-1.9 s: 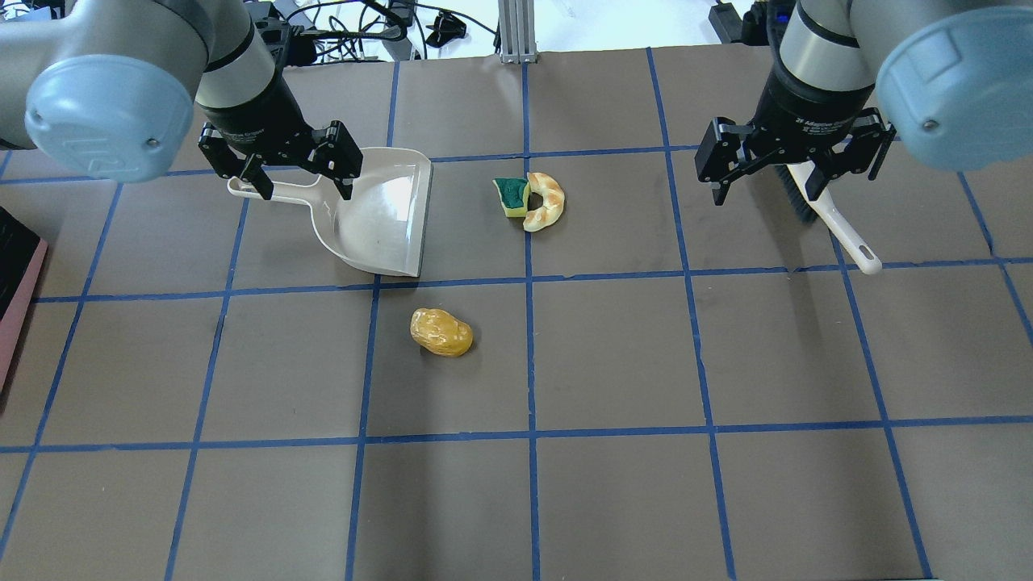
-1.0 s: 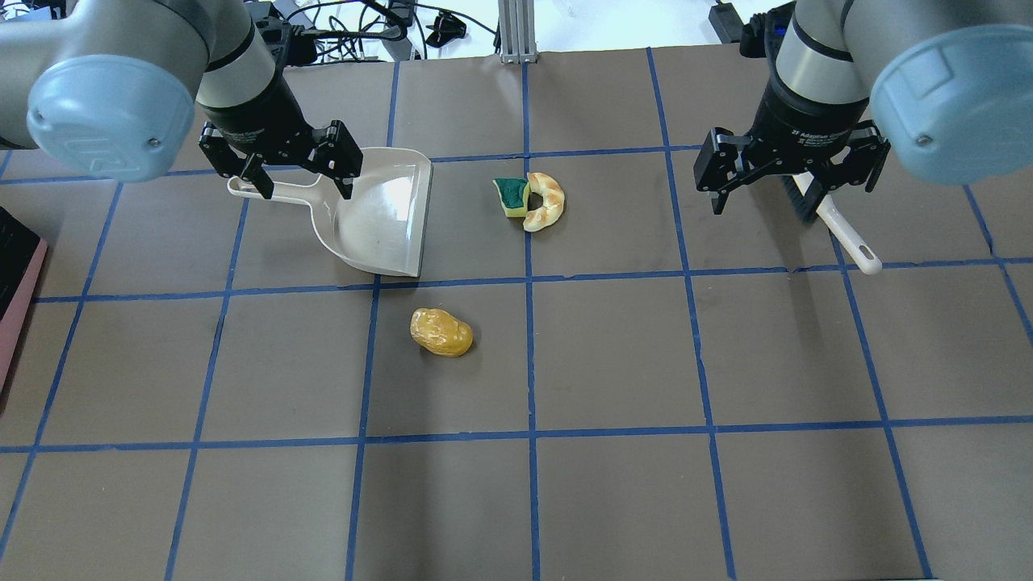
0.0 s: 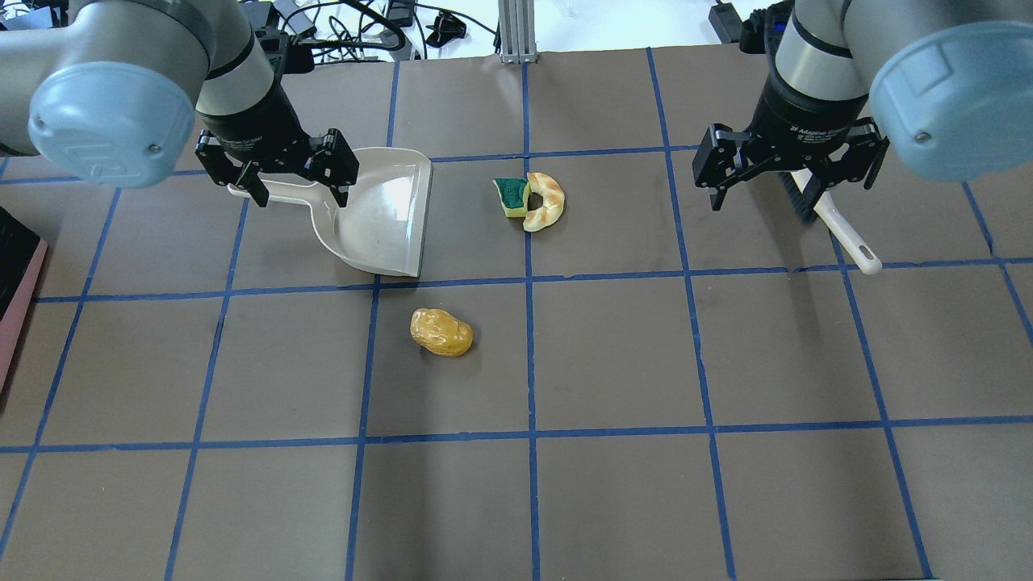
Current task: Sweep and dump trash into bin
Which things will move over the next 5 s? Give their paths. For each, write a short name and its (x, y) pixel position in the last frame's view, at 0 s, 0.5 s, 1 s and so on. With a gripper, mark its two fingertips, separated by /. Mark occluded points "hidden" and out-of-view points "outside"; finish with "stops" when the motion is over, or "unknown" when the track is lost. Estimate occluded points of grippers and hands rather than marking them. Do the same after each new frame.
robot's left gripper: (269, 203)/(342, 203) (224, 212)/(296, 189) (199, 212)/(258, 172) (215, 214)/(259, 168) (225, 179)/(254, 132) (240, 162)/(262, 115) (255, 174)/(271, 131) (269, 192)/(282, 152) (275, 211)/(286, 174) (279, 209)/(286, 180) (281, 200)/(285, 185)
robot's right gripper: (717, 204)/(802, 202) (713, 194)/(797, 193) (729, 181)/(812, 175) (742, 173)/(821, 168) (777, 175)/(848, 169) (791, 207)/(854, 197) (836, 243)/(895, 225) (846, 245)/(902, 225) (833, 270)/(884, 254) (828, 266)/(879, 249) (825, 258)/(876, 243)

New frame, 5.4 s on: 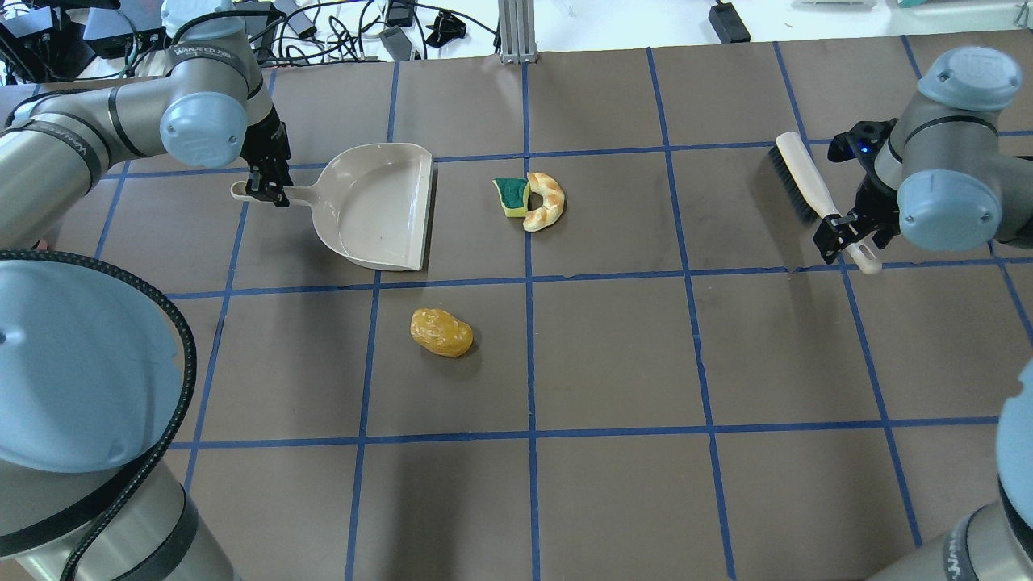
beige dustpan: (365, 203) (360, 199) (355, 195) (361, 197) (382, 190) (403, 182) (419, 188) (429, 191) stops
white hand brush with black bristles: (817, 195) (817, 195) (817, 195) (815, 195) (799, 187) (783, 179) (725, 179) (641, 182) (590, 196) (569, 207) (535, 209)
green and yellow sponge: (512, 197) (512, 197) (512, 197) (512, 197) (512, 197) (512, 197) (512, 197) (512, 197) (512, 197) (509, 198) (489, 188)
curved croissant: (546, 202) (546, 202) (546, 202) (546, 202) (546, 202) (546, 202) (546, 202) (546, 202) (546, 202) (542, 202) (512, 198)
robot's left gripper: (282, 205)/(286, 190) (281, 203)/(285, 187) (271, 197)/(274, 181) (275, 193)/(279, 178) (296, 181)/(299, 166) (323, 176)/(325, 161) (340, 181)/(343, 166) (351, 182)/(354, 167) stops
robot's right gripper: (826, 258)/(876, 244) (830, 259)/(871, 247) (833, 258)/(867, 248) (841, 256)/(858, 251) (841, 246)/(858, 242) (797, 244)/(814, 242) (731, 243)/(748, 242) (642, 246)/(659, 245) (577, 261)/(595, 260) (565, 272)/(582, 272) (537, 272)/(553, 274)

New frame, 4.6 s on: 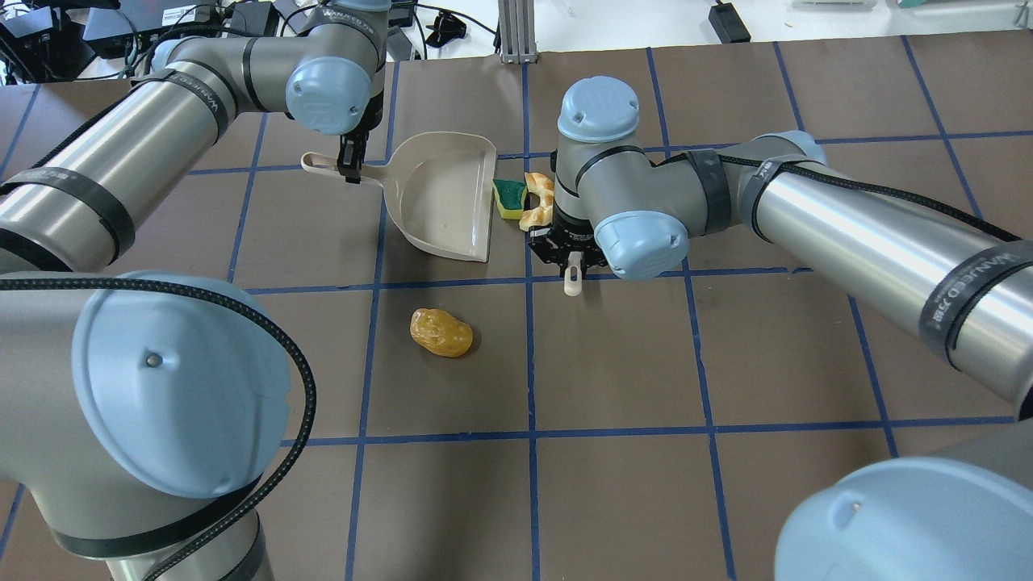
beige dustpan: (431, 192) (431, 192) (431, 192) (432, 192) (425, 189) (404, 181) (379, 180) (330, 218) (311, 256) (304, 281) (313, 301)
white hand brush with black bristles: (566, 208) (529, 210) (495, 217) (472, 220) (476, 207) (506, 173) (536, 154) (568, 209) (557, 260) (522, 301) (495, 321)
green and yellow sponge: (508, 199) (485, 185) (454, 182) (431, 181) (416, 178) (399, 170) (376, 169) (328, 205) (308, 242) (303, 270) (309, 287)
curved croissant: (541, 202) (506, 197) (470, 197) (445, 197) (431, 194) (415, 188) (393, 188) (343, 225) (327, 261) (323, 288) (329, 307)
robot's left gripper: (352, 182)/(355, 167) (352, 182)/(355, 167) (353, 182)/(356, 167) (354, 182)/(357, 167) (357, 179)/(360, 164) (343, 163)/(347, 148) (295, 165)/(300, 150) (245, 205)/(253, 190) (218, 247)/(224, 231) (213, 292)/(217, 274) (230, 330)/(234, 311)
robot's right gripper: (564, 273)/(580, 274) (528, 272)/(545, 274) (484, 281)/(500, 283) (449, 290)/(467, 293) (448, 270)/(465, 272) (475, 231)/(493, 234) (526, 221)/(544, 224) (560, 282)/(578, 284) (546, 334)/(566, 336) (512, 369)/(531, 372) (475, 409)/(494, 412)

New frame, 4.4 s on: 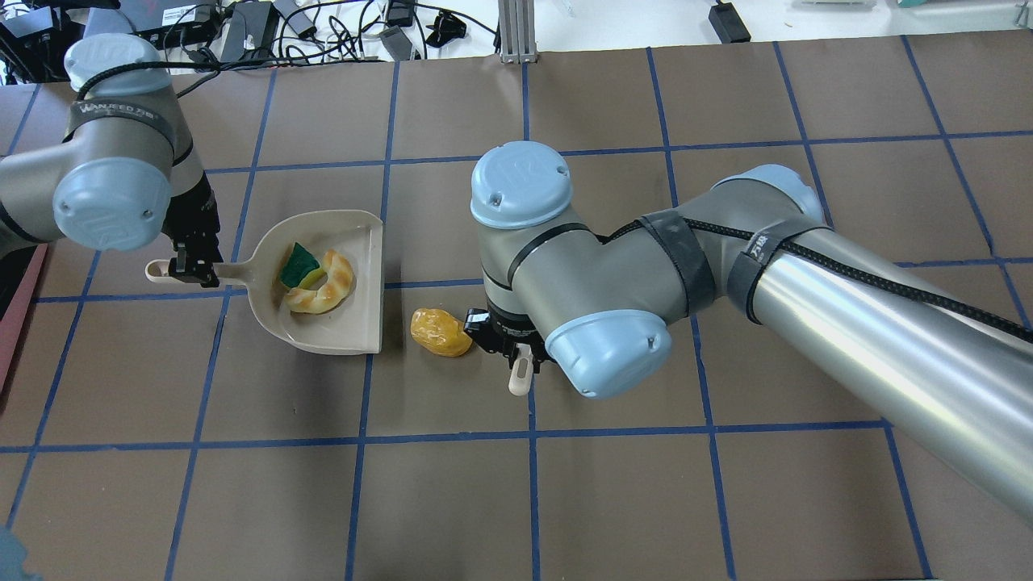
beige dustpan: (303, 279) (312, 299) (321, 318) (330, 338) (349, 332) (368, 328) (368, 323) (363, 319) (352, 312) (312, 296) (211, 289)
white hand brush with black bristles: (525, 299) (498, 319) (472, 340) (445, 360) (404, 357) (370, 352) (377, 349) (389, 343) (408, 330) (449, 289) (524, 208)
green and yellow sponge: (302, 268) (309, 285) (316, 303) (322, 320) hidden hidden hidden hidden hidden (300, 295) (195, 290)
curved croissant: (323, 286) (328, 305) (333, 324) (339, 343) hidden hidden hidden hidden hidden (323, 312) (217, 306)
yellow-brown potato: (441, 332) hidden hidden hidden (381, 284) (362, 286) (363, 284) (367, 278) (370, 274) (321, 252) (218, 242)
robot's left gripper: (212, 286)/(215, 268) (229, 329)/(233, 310) (238, 336)/(242, 317) (235, 340)/(239, 321) (253, 336)/(256, 317) (268, 331)/(272, 312) (283, 325)/(286, 306) (293, 313)/(297, 293) (281, 309)/(286, 290) (226, 284)/(234, 265) (121, 265)/(132, 246)
robot's right gripper: (515, 365)/(535, 368) (477, 406)/(496, 409) (466, 432)/(486, 434) (428, 432)/(447, 433) (381, 425)/(400, 427) (344, 419)/(363, 422) (350, 419)/(369, 421) (370, 412)/(389, 414) (380, 412)/(401, 414) (427, 371)/(449, 373) (511, 292)/(533, 293)

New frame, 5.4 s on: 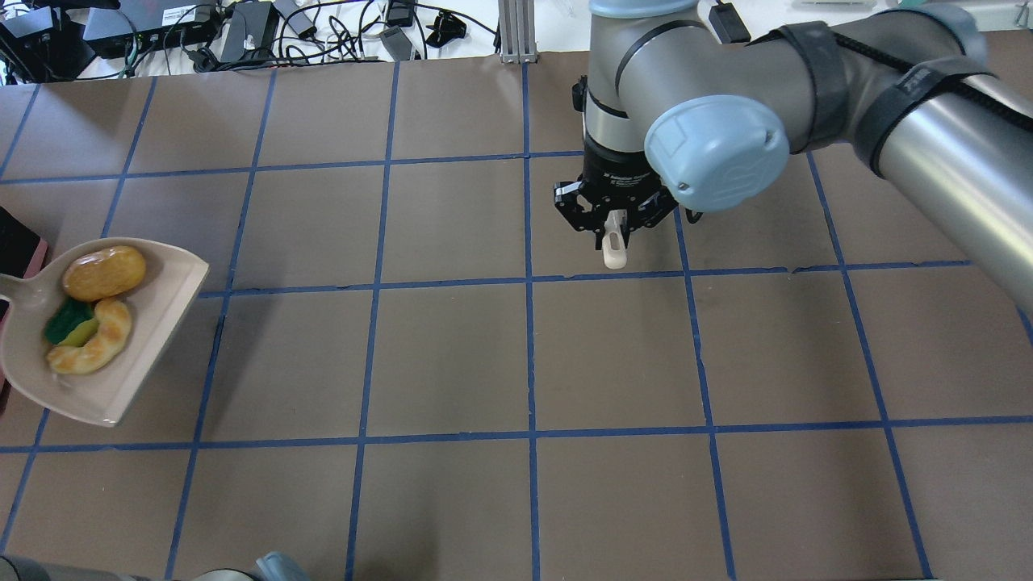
white hand brush with black bristles: (609, 165) (693, 147) (774, 133) (797, 167) (818, 196) (830, 189) (831, 186) (827, 191) (825, 194) stops
robot's left gripper: outside/(6, 274) outside outside outside outside outside outside outside outside outside outside
robot's right gripper: (597, 246)/(618, 246) (700, 222)/(720, 221) (783, 199)/(803, 198) (819, 217)/(838, 216) (837, 258)/(855, 257) (850, 253)/(868, 251) (849, 246)/(867, 244) (840, 254)/(859, 252) stops

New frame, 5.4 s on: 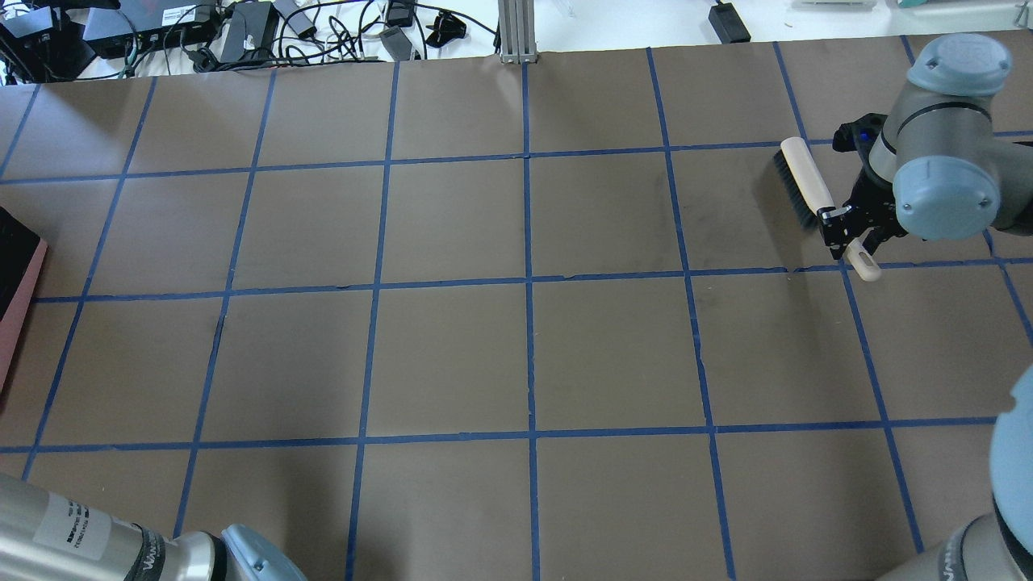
beige dustpan: hidden hidden (2, 159) (15, 149) (153, 132) (265, 140) (320, 144) (346, 148) (363, 171) (360, 196) (362, 199)
robot's left gripper: outside outside outside outside (44, 113)/(56, 93) (176, 133)/(183, 116) (239, 144)/(243, 129) (267, 156)/(268, 142) (282, 174)/(286, 160) (279, 189)/(284, 175) (281, 194)/(285, 180)
robot's right gripper: (836, 254)/(864, 251) (831, 247)/(875, 242) (832, 225)/(897, 216) (840, 205)/(909, 198) (840, 158)/(914, 154) (764, 144)/(837, 134) (732, 144)/(807, 129) (735, 154)/(815, 140) (723, 166)/(803, 152) (713, 168)/(793, 155) (712, 161)/(794, 149)

